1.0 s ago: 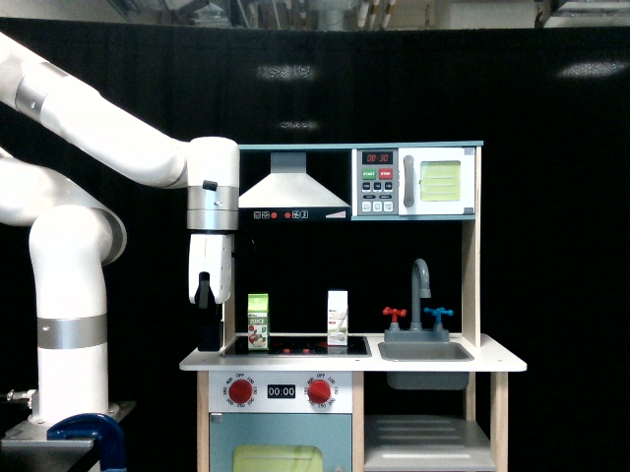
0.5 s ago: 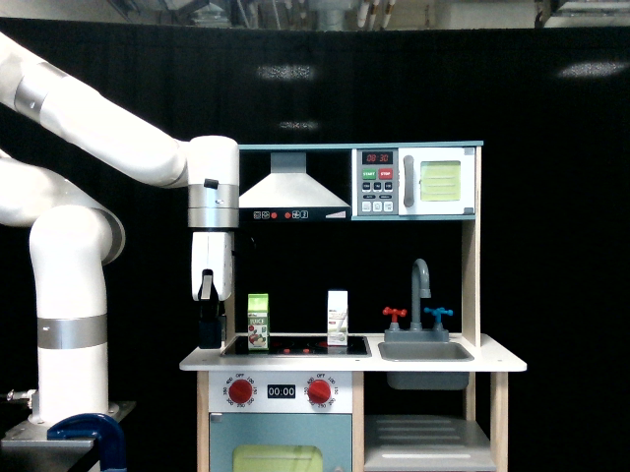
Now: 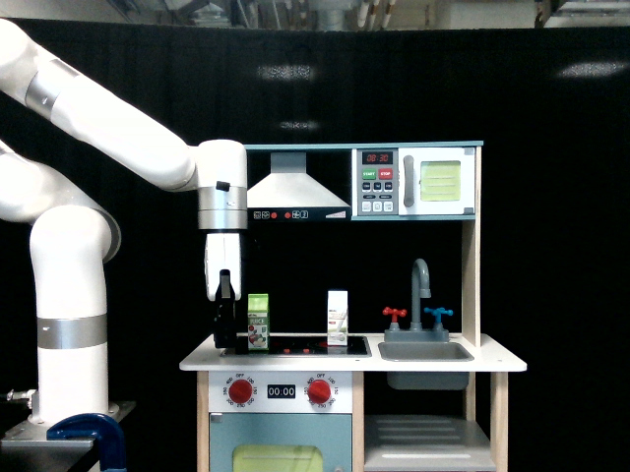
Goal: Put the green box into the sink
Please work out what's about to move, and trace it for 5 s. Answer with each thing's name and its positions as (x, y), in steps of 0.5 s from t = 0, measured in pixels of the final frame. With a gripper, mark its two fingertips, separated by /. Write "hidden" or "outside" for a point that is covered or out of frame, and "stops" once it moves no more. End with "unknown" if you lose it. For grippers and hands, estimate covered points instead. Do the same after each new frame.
gripper: (225, 330)/(227, 338) (230, 325)/(255, 330) (235, 303)/(278, 309) (242, 287)/(290, 296) (247, 284)/(296, 291) (234, 288)/(282, 294) (229, 290)/(276, 297) (231, 293)/(279, 300) (227, 295)/(275, 303) (224, 296)/(271, 304) (227, 301)/(274, 308)

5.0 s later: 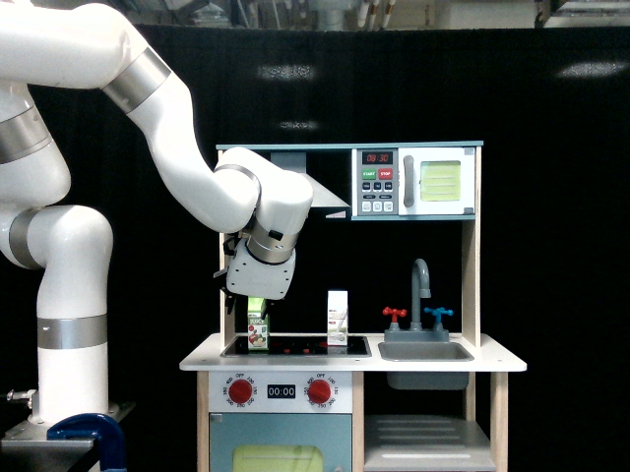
green juice box: (258, 322) (258, 322) (258, 322) (258, 322) (259, 322) (291, 302) (377, 303) (393, 306) (419, 302) (421, 351) hidden
gripper: (227, 301)/(274, 308) (233, 303)/(279, 310) (237, 304)/(281, 311) (238, 306)/(281, 313) (254, 312)/(266, 314) (296, 297)/(296, 297) (362, 291)/(362, 291) (396, 295)/(396, 295) (415, 295)/(415, 295) (403, 289)/(434, 294) (378, 275)/(422, 283)

